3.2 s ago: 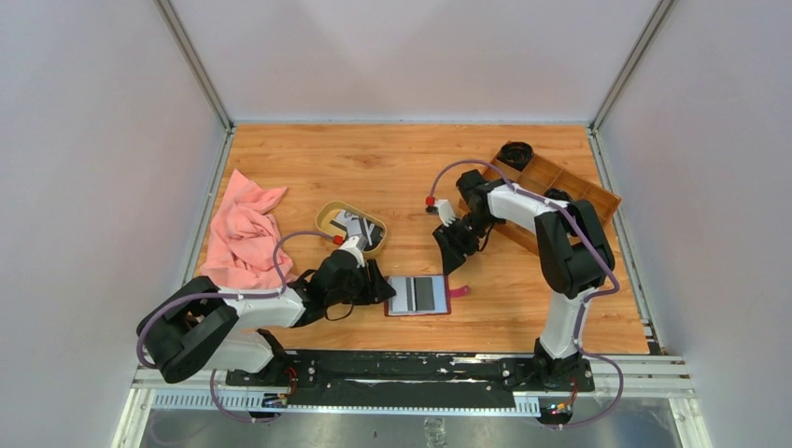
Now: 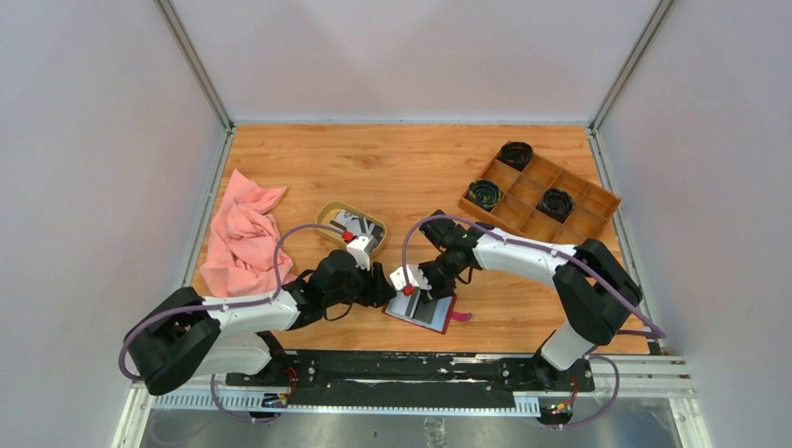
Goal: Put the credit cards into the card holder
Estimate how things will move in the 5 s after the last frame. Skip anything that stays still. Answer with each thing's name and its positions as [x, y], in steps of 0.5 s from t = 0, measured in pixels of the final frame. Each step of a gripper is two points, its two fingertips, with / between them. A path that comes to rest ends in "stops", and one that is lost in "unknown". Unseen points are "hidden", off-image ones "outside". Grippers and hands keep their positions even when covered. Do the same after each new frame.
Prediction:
robot's left gripper: [384, 288]/[396, 292] [372, 295]/[393, 300] [385, 299]/[398, 301] [396, 307]/[405, 308] [401, 306]/[408, 306] [401, 305]/[408, 305] [395, 303]/[403, 303] [392, 303]/[401, 303] [392, 317]/[401, 317] [393, 315]/[402, 315] [375, 300]/[397, 306]

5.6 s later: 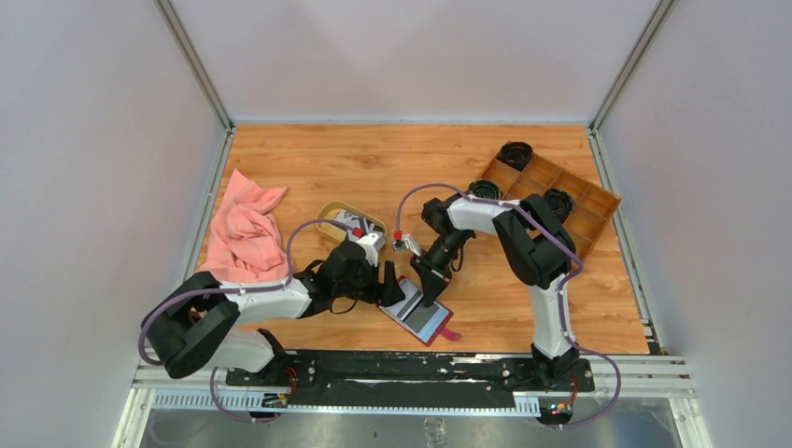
red card holder: [416, 311] [426, 311] stops
robot's left gripper: [384, 291]/[405, 297] [397, 302]/[409, 304] [387, 311]/[399, 313] [417, 281]/[422, 285] [429, 303]/[433, 306] [429, 306]/[432, 308] [428, 306]/[431, 308] [430, 305]/[433, 307] [426, 305]/[429, 306] [427, 305]/[430, 307] [422, 296]/[429, 301]
robot's right gripper: [426, 305]/[426, 304] [429, 299]/[430, 297] [422, 266]/[423, 261] [441, 286]/[443, 279] [443, 288]/[450, 289] [446, 295]/[456, 297] [445, 296]/[455, 300] [442, 295]/[451, 301] [446, 296]/[449, 297] [446, 297]/[446, 297] [445, 293]/[445, 293]

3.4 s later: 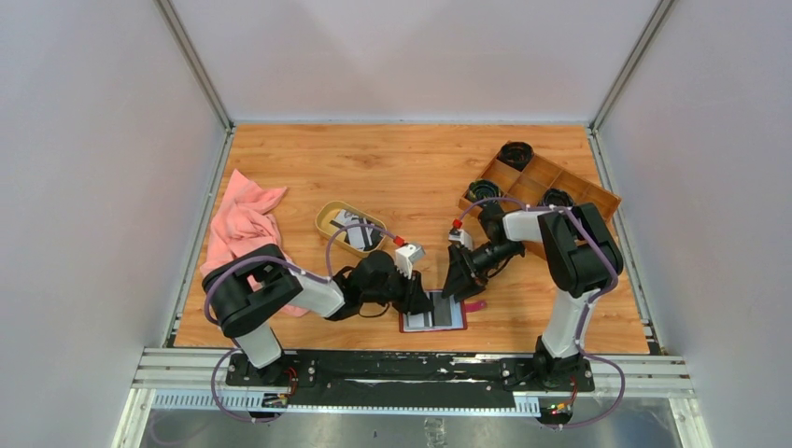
robot's left gripper: [431, 305]/[434, 307] [426, 305]/[429, 306] [427, 305]/[430, 307] [422, 299]/[429, 303] [418, 298]/[422, 301] [409, 303]/[414, 305] [407, 302]/[411, 304] [396, 295]/[400, 297] [379, 288]/[385, 292] [344, 249]/[376, 262] [336, 225]/[368, 228]
robot's right gripper: [442, 296]/[451, 301] [446, 296]/[450, 297] [445, 297]/[446, 298] [445, 294]/[445, 294] [441, 289]/[441, 289] [435, 293]/[435, 293] [425, 297]/[428, 297] [414, 307]/[418, 307] [408, 313]/[412, 311] [430, 259]/[434, 236] [434, 260]/[441, 230]

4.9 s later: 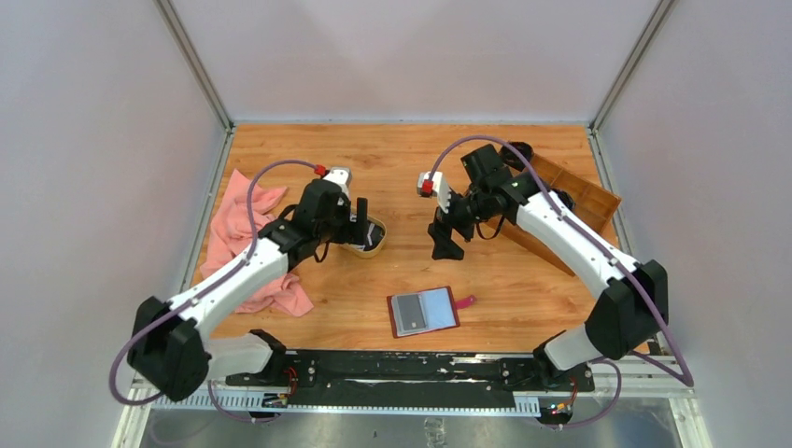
robot's left gripper: [335, 225]/[367, 229] [345, 226]/[373, 227] [343, 230]/[369, 231] [344, 231]/[371, 231] [344, 229]/[370, 230] [342, 228]/[371, 228] [345, 227]/[369, 226] [348, 226]/[367, 226] [350, 228]/[366, 227] [355, 228]/[371, 226] [367, 225]/[380, 221]

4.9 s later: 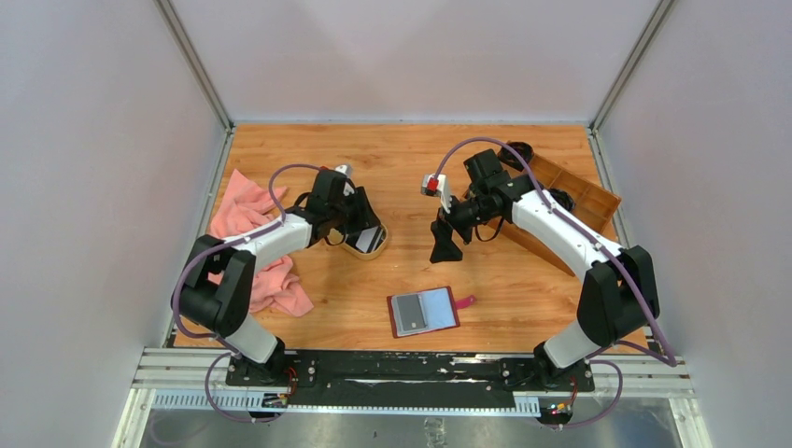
white card with black stripe: [366, 239] [368, 238] [366, 233] [372, 229] [388, 254] [406, 260] [413, 261] [415, 267] [420, 275] [430, 288] [433, 296]
robot's left gripper: [365, 225]/[379, 221] [373, 231]/[381, 229] [364, 227]/[364, 227] [378, 233]/[379, 233] [391, 258]/[391, 258] [412, 259]/[412, 260] [417, 258]/[417, 258] [407, 256]/[410, 261] [373, 257]/[388, 273] [373, 282]/[393, 291] [375, 291]/[393, 298]
robot's right gripper: [431, 260]/[436, 233] [431, 260]/[436, 233] [431, 260]/[436, 233] [434, 268]/[432, 236] [432, 269]/[426, 245] [422, 250]/[421, 241] [420, 243]/[419, 241] [420, 246]/[420, 246] [425, 258]/[425, 258] [437, 272]/[437, 272] [439, 280]/[439, 280]

